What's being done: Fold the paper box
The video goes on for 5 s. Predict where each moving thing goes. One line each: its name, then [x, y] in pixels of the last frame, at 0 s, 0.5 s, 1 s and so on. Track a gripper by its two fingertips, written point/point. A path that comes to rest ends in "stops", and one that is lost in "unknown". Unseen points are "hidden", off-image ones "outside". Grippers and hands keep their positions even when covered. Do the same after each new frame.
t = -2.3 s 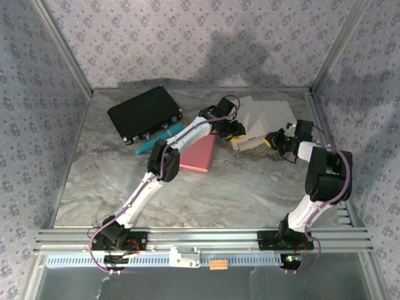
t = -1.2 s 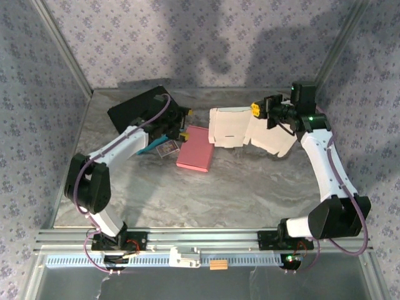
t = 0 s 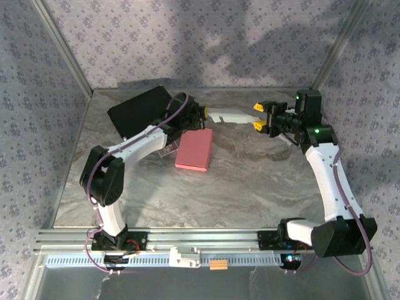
white cardboard box blank: [245, 122] [226, 122] [223, 121] [226, 125] [229, 128] [233, 128] [237, 128] [239, 129] [241, 132] [241, 131] [238, 127]
robot's left gripper: [205, 112]/[205, 111] [194, 87]/[194, 87] [195, 88]/[195, 88] [202, 89]/[202, 88] [203, 89]/[203, 89] [208, 95]/[212, 78] [174, 84]/[181, 76] [192, 115]/[197, 117] [189, 117]/[196, 124] [205, 119]/[209, 124] [208, 117]/[208, 118]
robot's right gripper: [255, 108]/[254, 121] [233, 109]/[241, 115] [217, 119]/[229, 104] [223, 111]/[232, 99] [232, 105]/[232, 104] [237, 104]/[237, 104] [253, 101]/[253, 101] [260, 103]/[261, 102] [260, 104]/[260, 104] [259, 105]/[259, 104] [262, 102]/[281, 96]

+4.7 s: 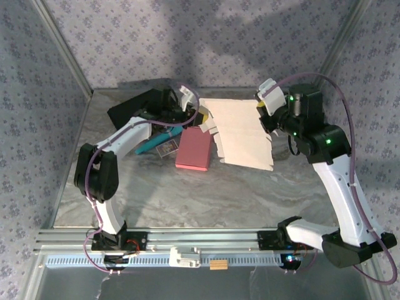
white cardboard box blank: [240, 130] [237, 125] [239, 136] [241, 148] [240, 150] [240, 150] [241, 152] [245, 157] [249, 160] [253, 159] [257, 159]
robot's left gripper: [206, 117]/[207, 118] [209, 119]/[210, 119] [211, 133]/[211, 133] [213, 137]/[213, 138] [212, 138]/[212, 138] [212, 138]/[212, 138] [212, 138]/[212, 139] [201, 147]/[209, 153] [198, 151]/[204, 153] [204, 154]/[210, 156] [214, 156]/[218, 159]
robot's right gripper: [261, 104]/[261, 104] [286, 93]/[304, 100] [266, 93]/[273, 109] [243, 105]/[246, 116] [241, 113]/[243, 120] [244, 111]/[245, 116] [244, 115]/[244, 115] [246, 128]/[246, 129] [252, 131]/[252, 131] [251, 134]/[251, 135] [252, 134]/[252, 135]

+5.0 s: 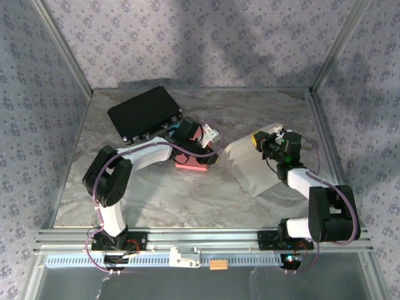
robot's left gripper: [215, 156]/[218, 159] [218, 158]/[222, 163] [222, 157]/[226, 162] [224, 156]/[228, 160] [227, 154]/[231, 157] [227, 152]/[233, 156] [227, 149]/[234, 154] [226, 146]/[234, 149] [225, 143]/[233, 146] [226, 136]/[234, 139] [226, 132]/[233, 136]
robot's right gripper: [252, 134]/[252, 135] [252, 135]/[252, 135] [252, 135]/[252, 136] [252, 135]/[252, 136] [252, 135]/[252, 135] [254, 137]/[254, 137] [254, 136]/[254, 137] [255, 139]/[255, 140] [259, 135]/[259, 135] [256, 128]/[256, 128] [256, 123]/[256, 123]

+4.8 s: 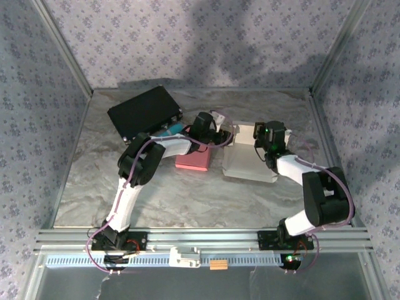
white cardboard box blank: [254, 152] [253, 152] [253, 151] [252, 151] [251, 152] [249, 149] [245, 148] [220, 154] [199, 177] [195, 182] [194, 181]
robot's left gripper: [225, 133]/[232, 136] [226, 131]/[233, 134] [229, 133]/[233, 135] [230, 134]/[231, 135] [228, 135]/[229, 135] [226, 138]/[227, 138] [220, 140]/[220, 140] [195, 137]/[195, 137] [171, 171]/[172, 171] stops
robot's right gripper: [257, 125]/[256, 125] [254, 125]/[254, 125] [253, 125]/[253, 125] [253, 125]/[253, 126] [251, 126]/[251, 126] [250, 126]/[250, 130] [271, 95]/[274, 110] [264, 113]/[274, 125] [242, 132]/[254, 140] [235, 137]/[249, 144] [222, 148]/[234, 155]

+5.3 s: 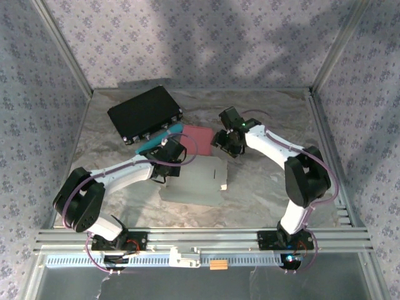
white cardboard box blank: [194, 181] [195, 180] [195, 180] [195, 179] [195, 178] [196, 177] [197, 176] [198, 174] [196, 156] stops
pink flat box: [195, 148] [195, 147] [195, 147] [195, 147] [195, 146] [195, 146] [196, 146] [196, 145] [197, 137] stops
robot's left gripper: [171, 168]/[172, 168] [171, 167]/[172, 167] [171, 167]/[172, 167] [170, 167]/[171, 167] [172, 165]/[173, 165] [172, 165]/[173, 165] [175, 164]/[176, 164] [176, 163]/[177, 163] [171, 149]/[172, 149] [170, 153]/[171, 153] [170, 153]/[171, 153]
robot's right gripper: [215, 146]/[227, 153] [210, 146]/[221, 152] [208, 151]/[219, 157] [204, 151]/[214, 157] [216, 153]/[226, 161] [219, 179]/[229, 185] [215, 176]/[223, 182] [213, 172]/[221, 177] [242, 146]/[245, 149] [229, 155]/[231, 157] [221, 160]/[222, 161]

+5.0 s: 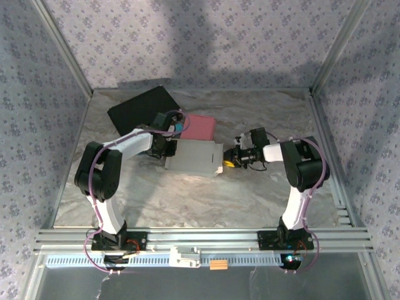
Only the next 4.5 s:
white cardboard box blank: [194, 157] [192, 157] [191, 157] [191, 158] [191, 159] [191, 160] [191, 161] [194, 164] [198, 169] [203, 174]
robot's left gripper: [170, 153]/[171, 153] [170, 154]/[171, 154] [170, 154]/[171, 154] [171, 154]/[172, 154] [171, 155]/[172, 155] [171, 155]/[172, 155] [171, 155]/[172, 155] [175, 159]/[176, 159] [181, 170]/[182, 170] [183, 170]/[184, 170]
robot's right gripper: [221, 160]/[222, 162] [218, 158]/[220, 160] [215, 157]/[217, 159] [213, 156]/[216, 158] [211, 159]/[215, 160] [210, 159]/[214, 160] [209, 159]/[214, 160] [216, 162]/[219, 162] [227, 175]/[227, 175] [228, 173]/[229, 173]

